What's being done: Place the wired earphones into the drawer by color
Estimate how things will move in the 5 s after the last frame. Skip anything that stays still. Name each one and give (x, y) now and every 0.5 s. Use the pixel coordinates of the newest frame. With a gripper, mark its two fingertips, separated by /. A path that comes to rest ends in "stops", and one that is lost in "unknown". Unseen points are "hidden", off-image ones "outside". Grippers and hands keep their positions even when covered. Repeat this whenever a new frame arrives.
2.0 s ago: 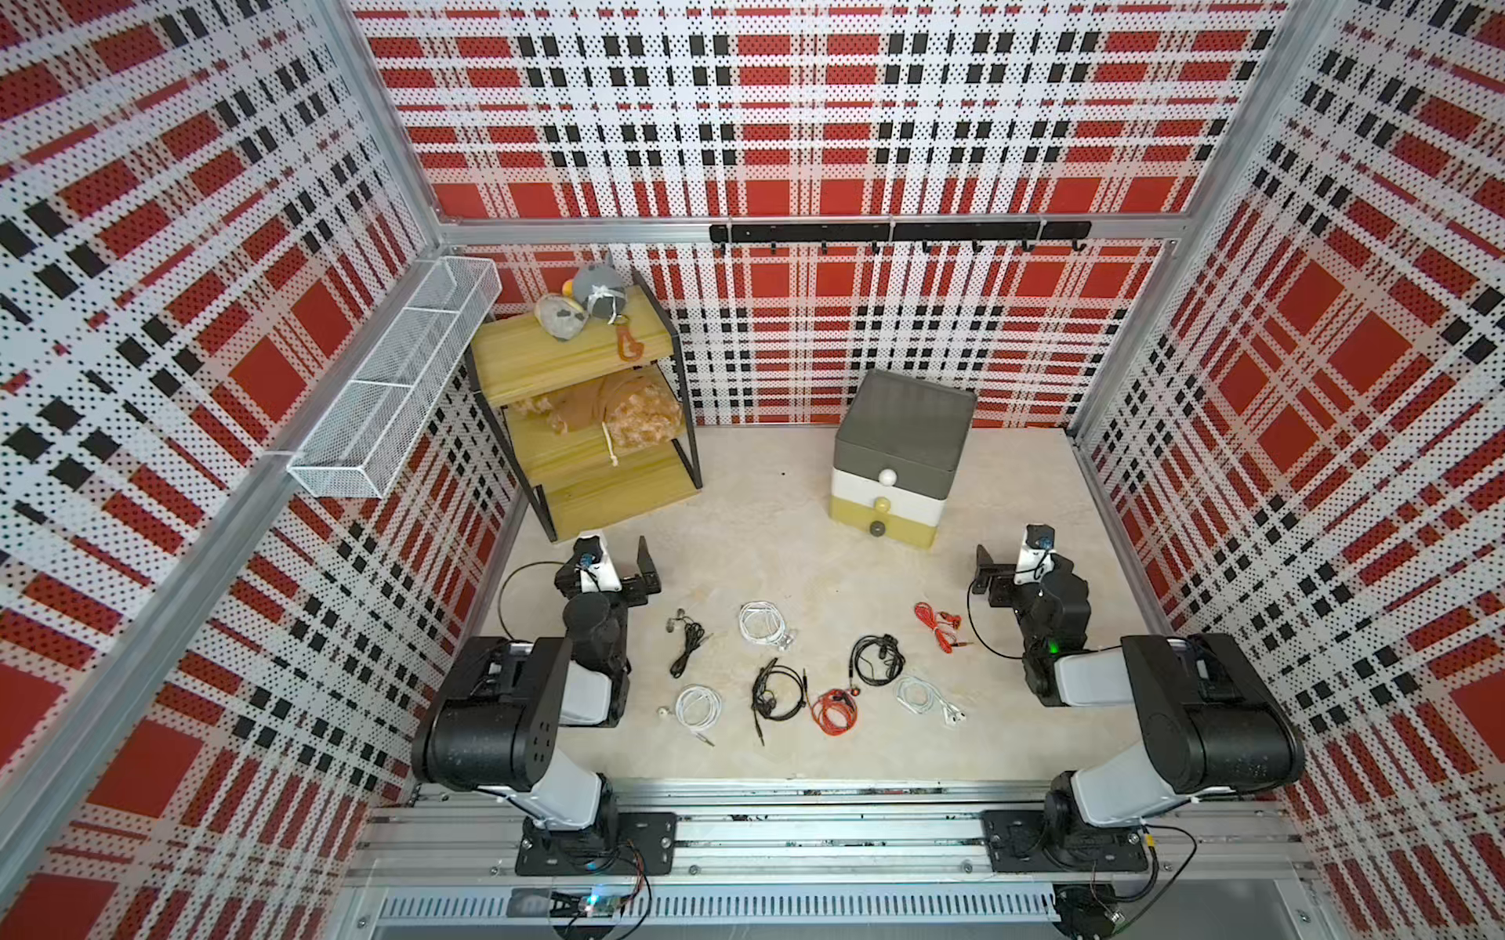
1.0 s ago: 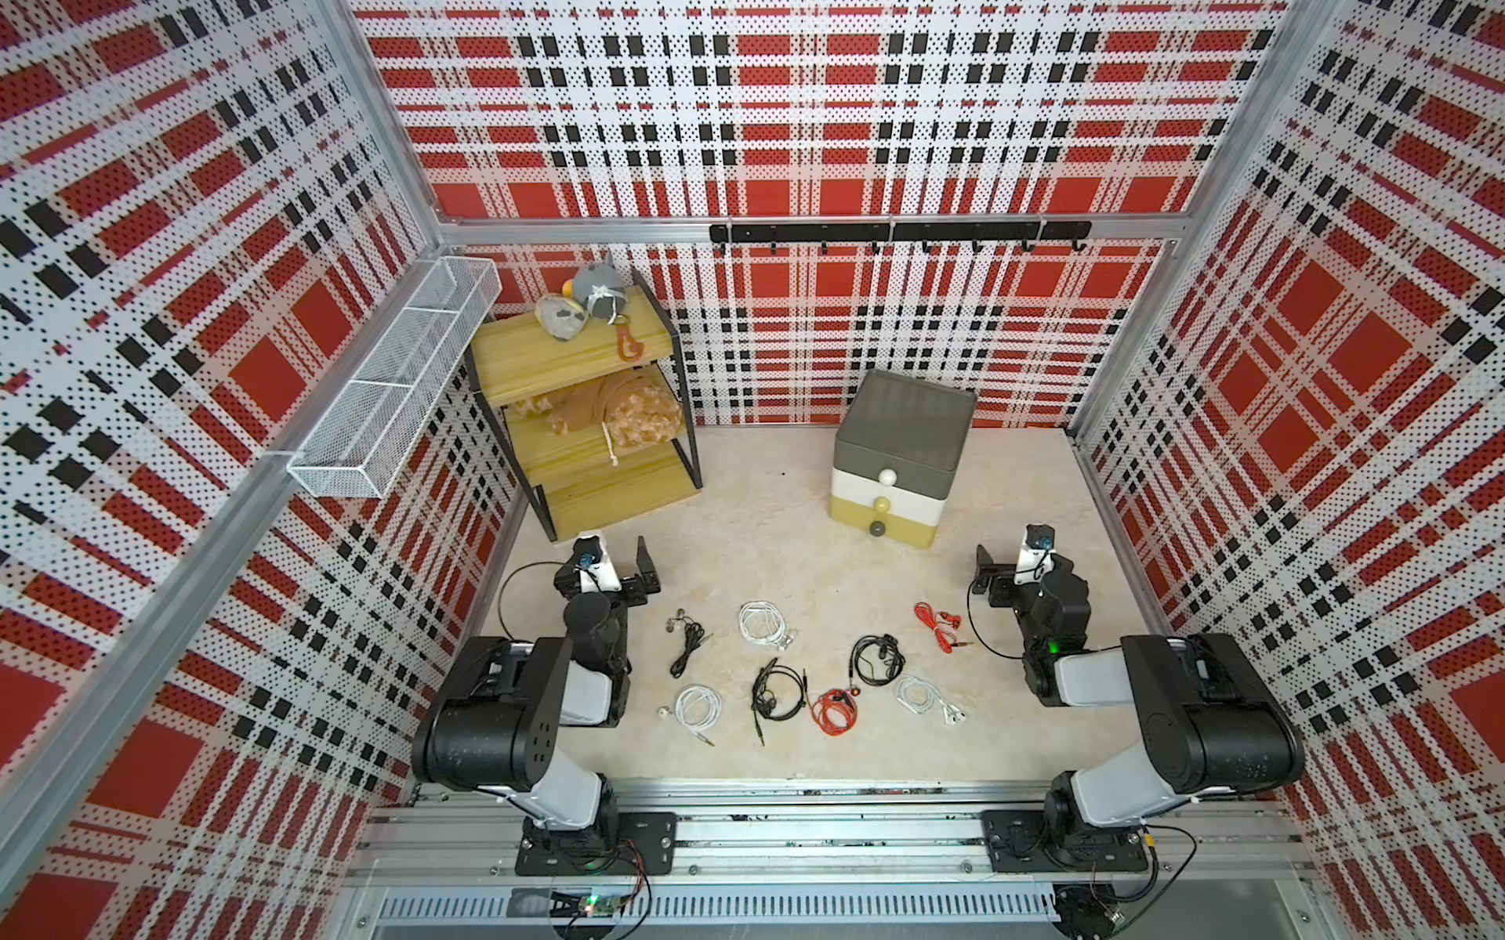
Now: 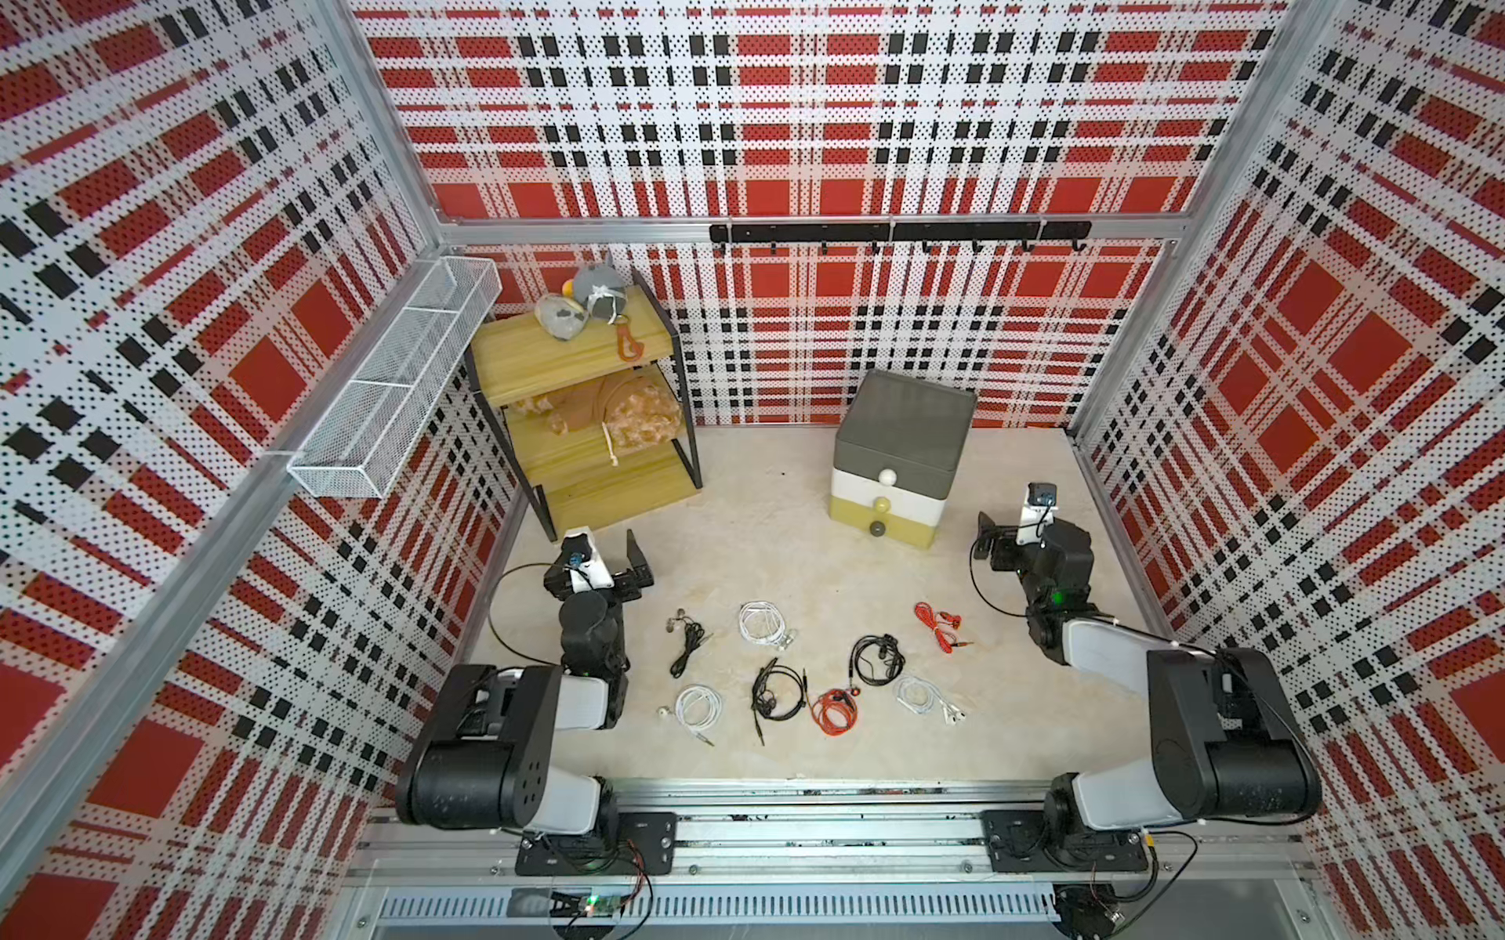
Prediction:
robot's left gripper: (571, 548)/(632, 534) (543, 540)/(596, 510) (667, 504)/(715, 495) (758, 496)/(804, 489) (819, 492)/(856, 475) (857, 491)/(881, 475) (876, 488)/(895, 474) (882, 486)/(899, 474) (886, 481)/(896, 472) (880, 485)/(891, 477) (866, 495)/(877, 488)

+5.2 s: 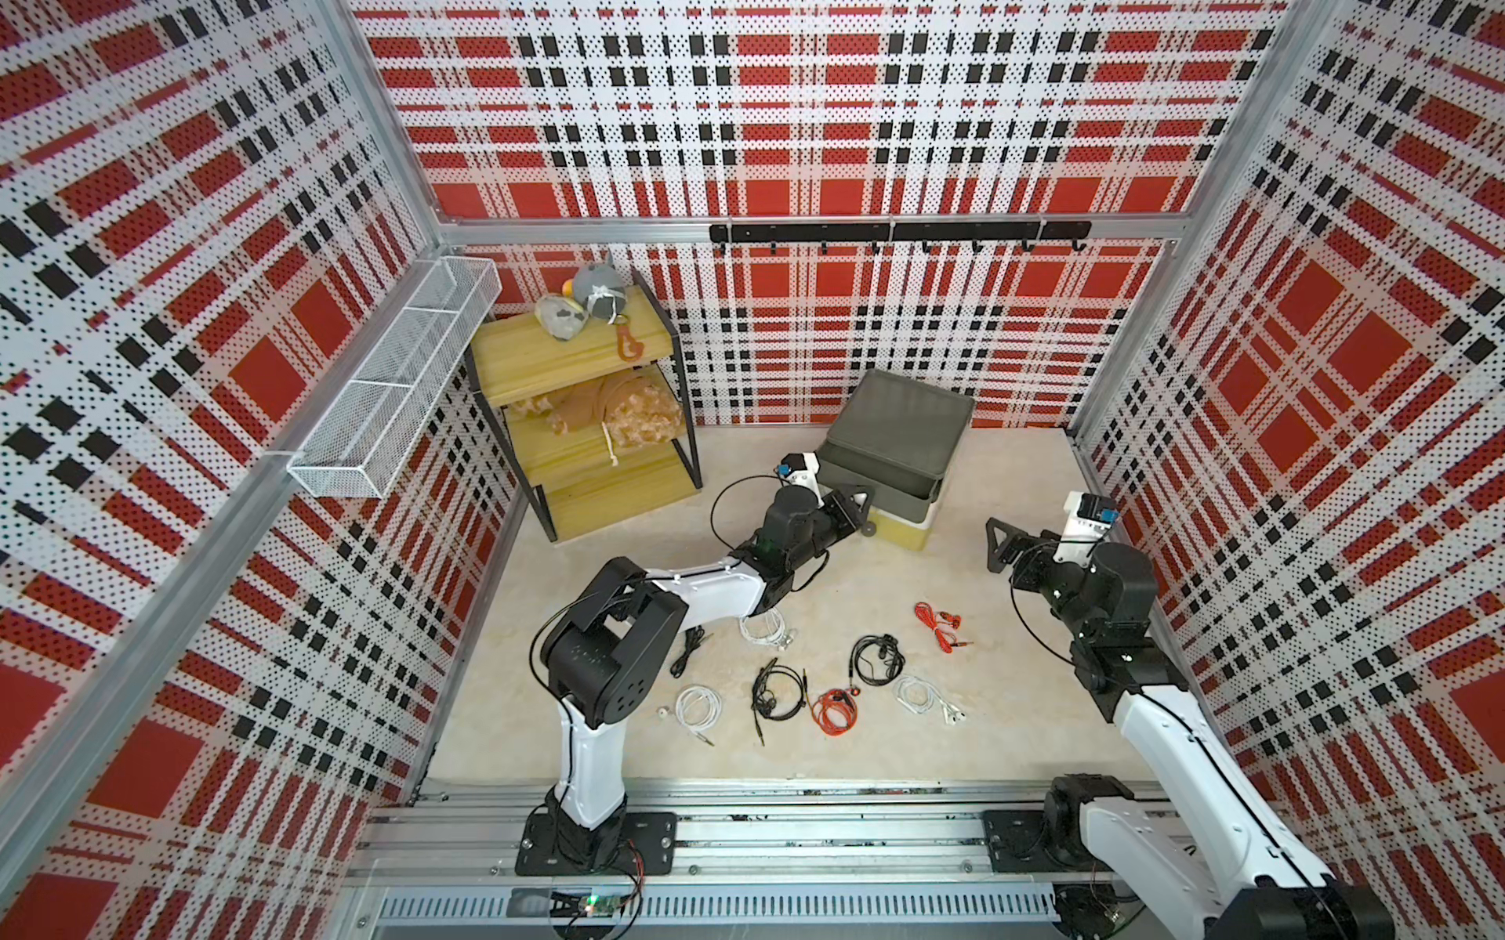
robot's left gripper: (858, 498)/(869, 491) (837, 506)/(848, 499) (826, 519)/(837, 513) (820, 525)/(832, 517) (789, 534)/(821, 515) (745, 549)/(784, 530) (711, 562)/(757, 547) (694, 584)/(740, 571) stops
robot's right gripper: (989, 522)/(1040, 534) (985, 525)/(1035, 536) (982, 528)/(1032, 540) (981, 530)/(1031, 542) (978, 538)/(1026, 551) (947, 576)/(989, 586) (918, 608)/(951, 612) (930, 629)/(954, 632) stops

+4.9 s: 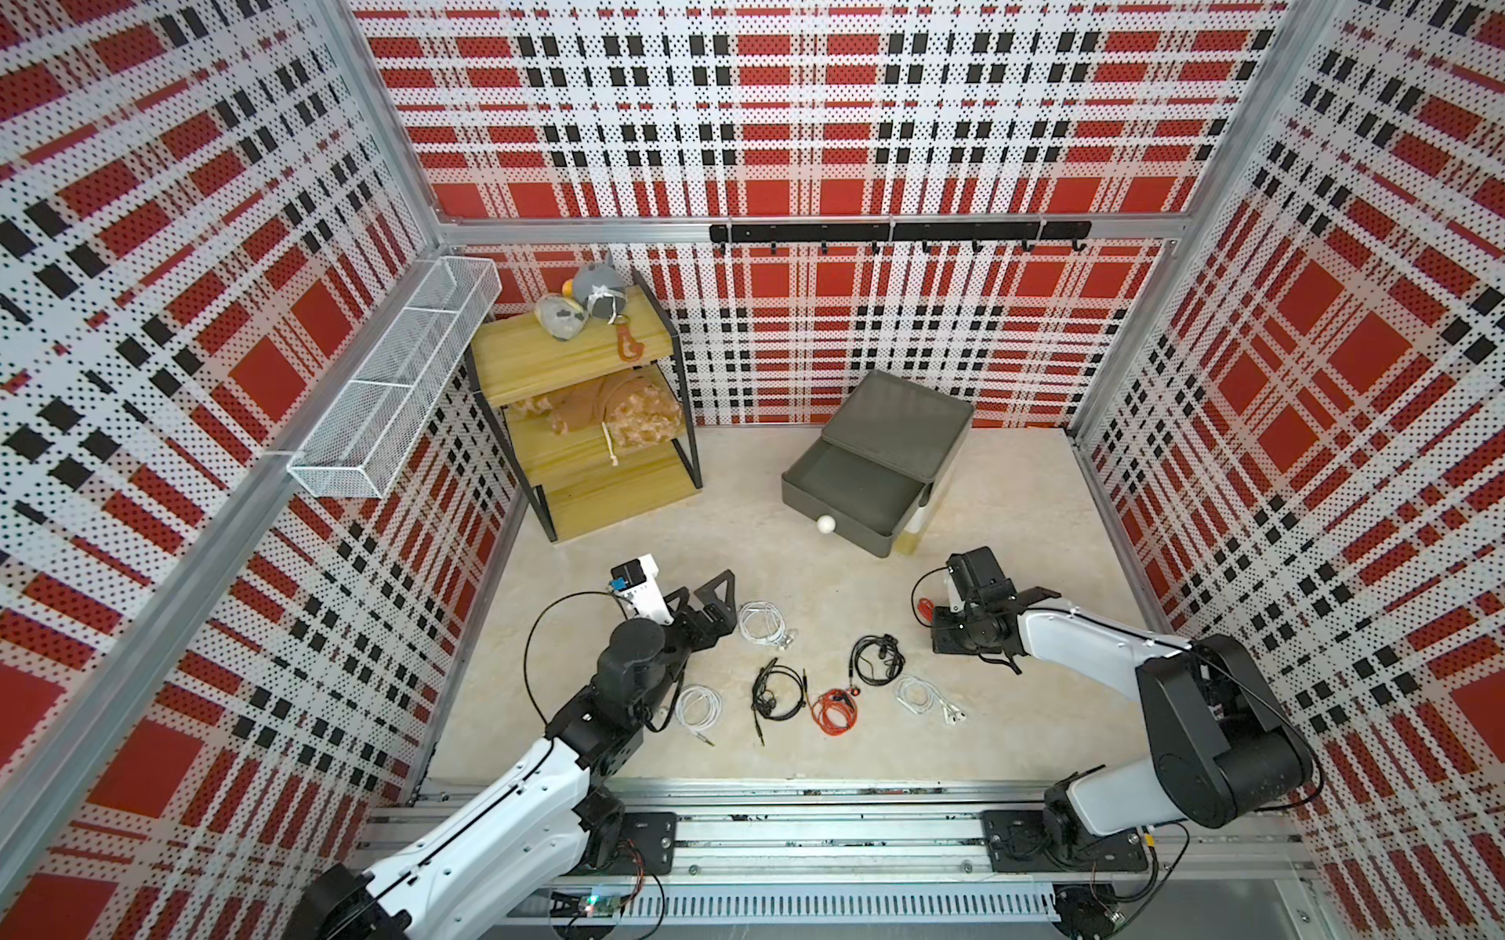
bundled red earphones: (936, 620) (948, 588) (957, 555) (944, 519) (896, 480) (860, 479) (844, 503) stops
robot's left gripper: (686, 591)/(730, 574) (686, 596)/(730, 581) (692, 590)/(736, 582) (694, 589)/(738, 583) (703, 594)/(748, 590) (719, 599)/(765, 599) (729, 599)/(776, 602) (767, 610)/(816, 620) (793, 637)/(840, 647) (812, 654)/(850, 668) (810, 669)/(845, 691)
robot's right gripper: (938, 637)/(943, 637) (949, 621)/(954, 621) (960, 577)/(964, 576) (954, 539)/(958, 538) (896, 495)/(900, 494) (864, 485)/(868, 484) (859, 487)/(880, 482) (915, 516)/(954, 510) (948, 574)/(990, 569) (963, 579)/(1007, 577) (973, 574)/(1020, 574)

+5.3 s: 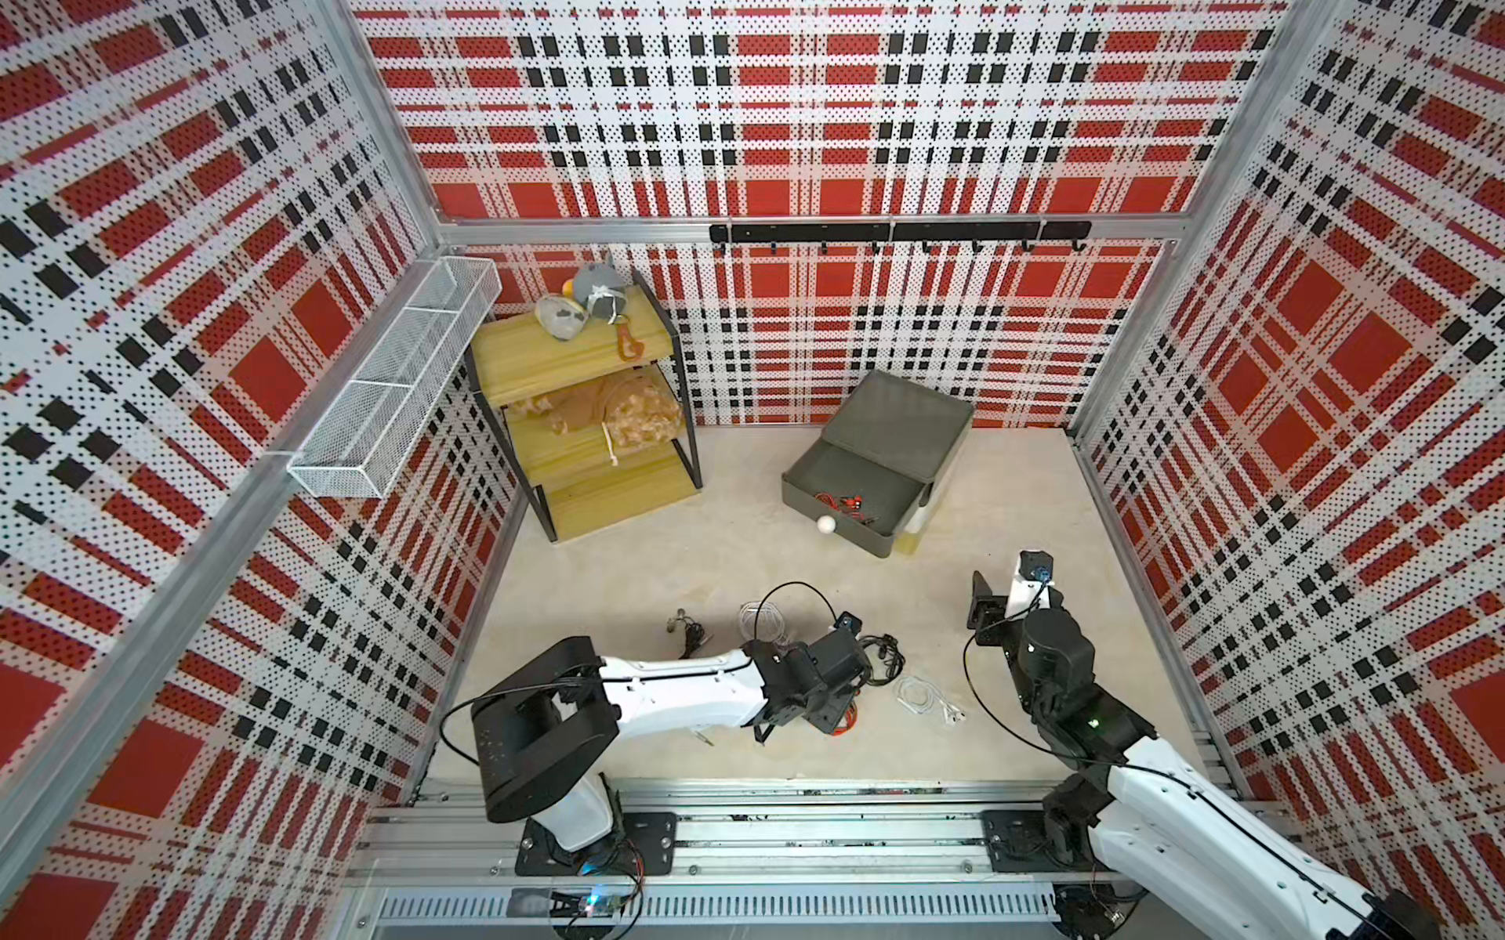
coiled red earphones: (835, 710) (835, 710) (835, 710) (835, 710) (835, 704) (837, 674) (817, 595) (807, 508) (832, 458) (855, 466) (859, 492)
robot's left gripper: (809, 680)/(841, 703) (808, 692)/(834, 713) (815, 698)/(833, 715) (823, 705)/(830, 711) (823, 702)/(826, 705) (825, 665)/(828, 667) (803, 595)/(806, 597) (783, 518)/(786, 519) (816, 464)/(819, 465) (844, 468)/(847, 469) (841, 472)/(857, 476)

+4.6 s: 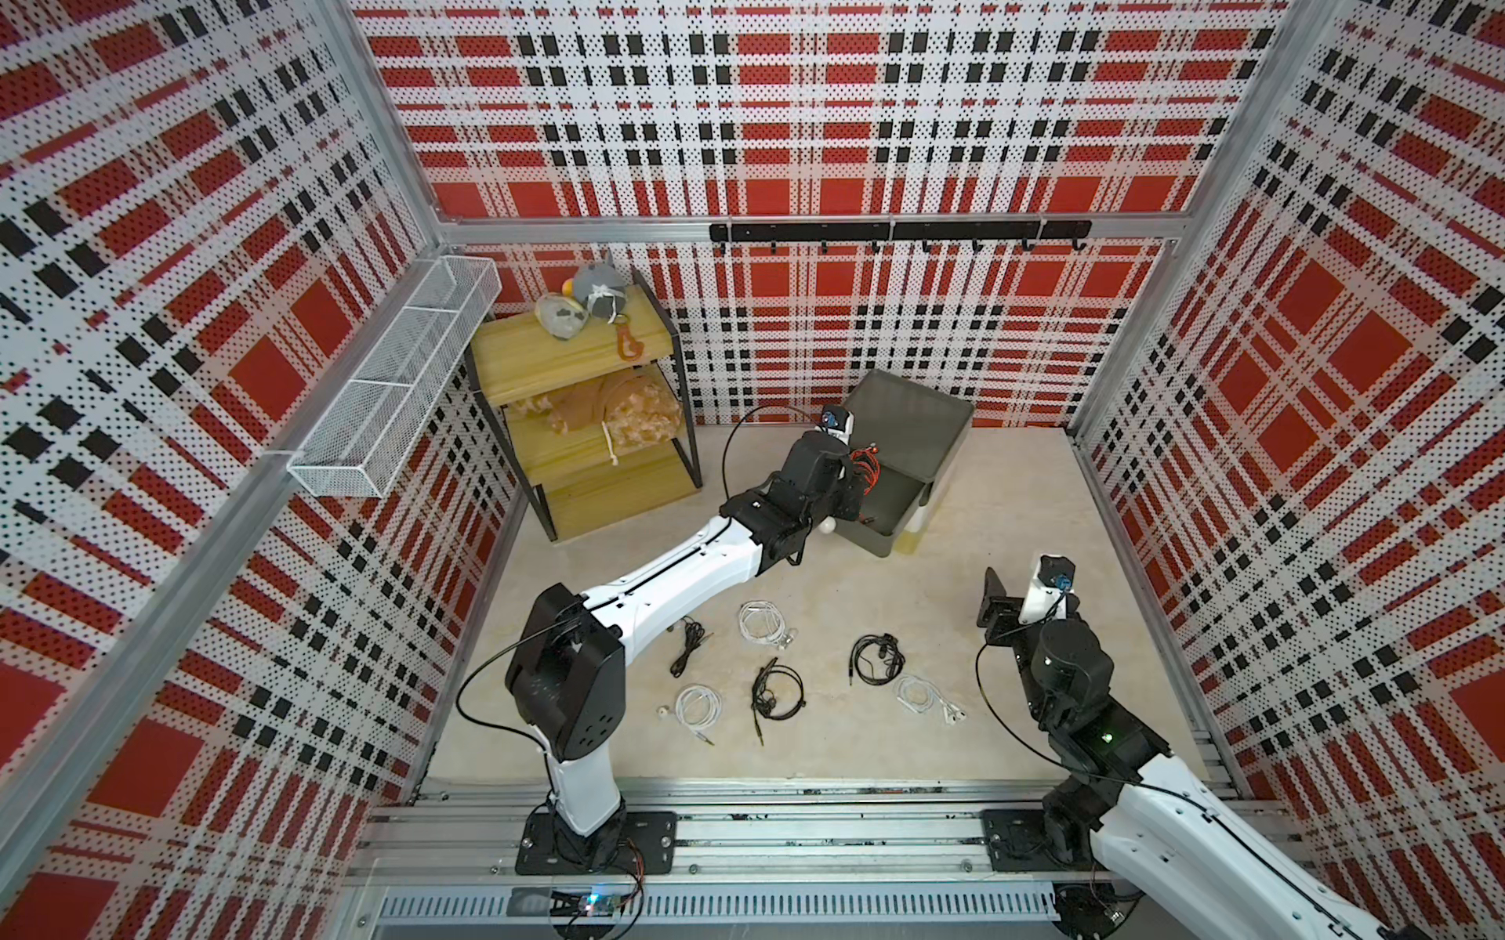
bundled red earphones: hidden (844, 503) (844, 503) (844, 503) (844, 503) (844, 503) (844, 503) (845, 502) (850, 495) (860, 485) (872, 473)
coiled red earphones: (861, 468) (858, 498) (858, 501) (858, 501) (858, 501) (858, 501) (858, 501) (859, 500) (864, 495) (874, 485) (884, 475)
robot's left gripper: (846, 472)/(849, 472) (836, 468)/(865, 474) (786, 473)/(841, 477) (742, 531)/(793, 528) (748, 540)/(795, 531) (761, 525)/(807, 513) (772, 517)/(817, 506) (775, 518)/(821, 507) (783, 510)/(828, 499) (795, 502)/(840, 491) (808, 488)/(852, 477)

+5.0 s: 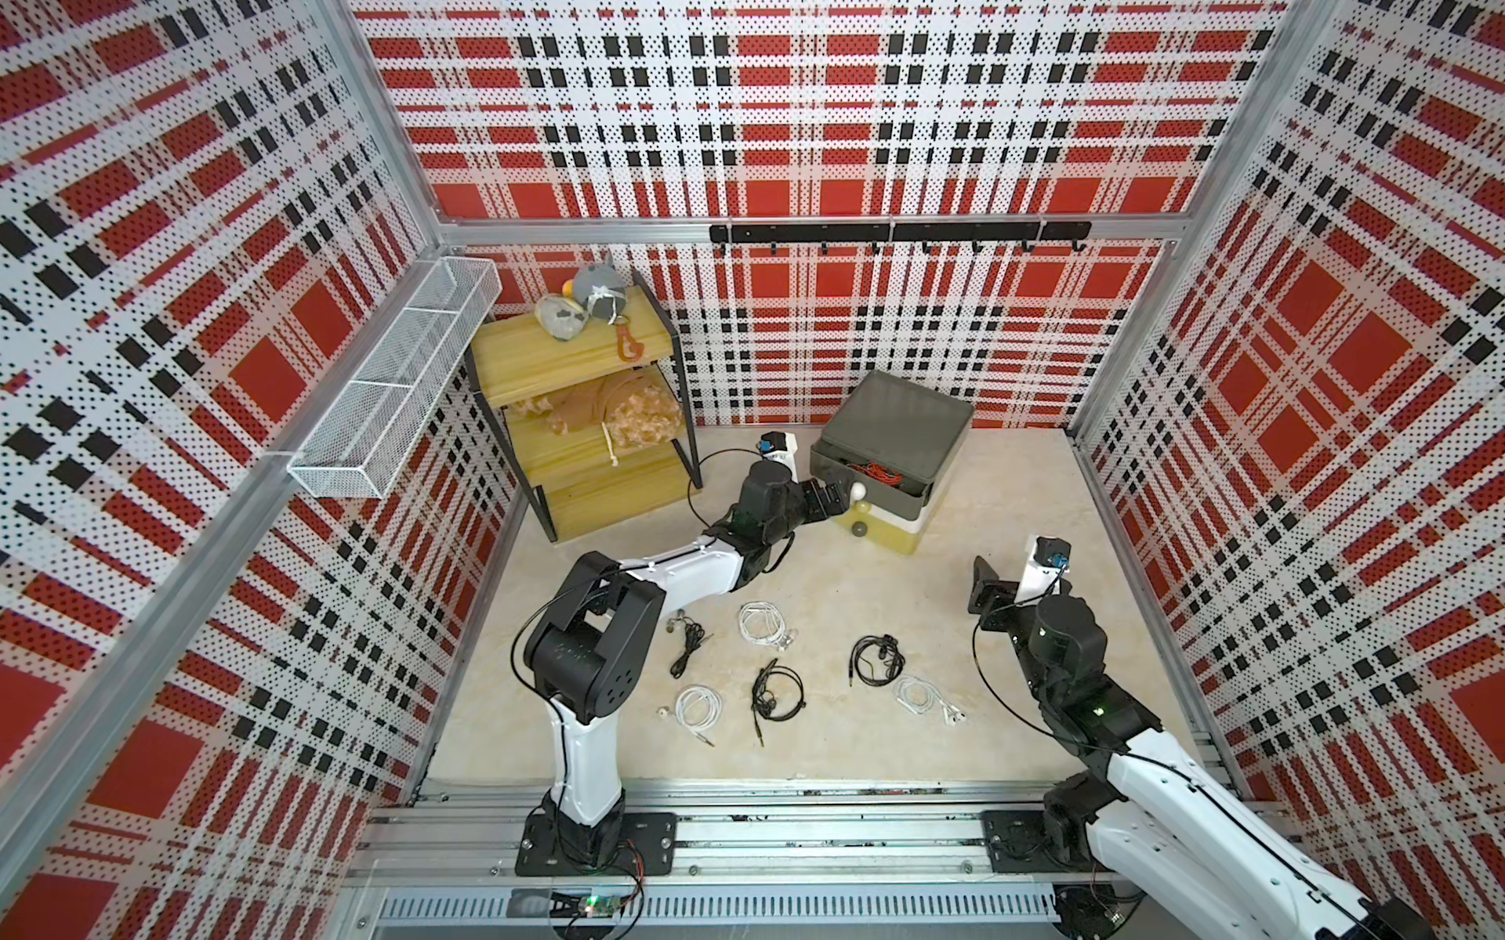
robot's left gripper: (809, 487)/(853, 476) (819, 480)/(862, 468) (825, 477)/(866, 464) (814, 500)/(850, 490) (829, 503)/(855, 496) (845, 507)/(866, 501) (856, 507)/(873, 501) (862, 507)/(873, 503) (860, 510)/(870, 506) (847, 526)/(857, 523) (832, 545)/(842, 542)

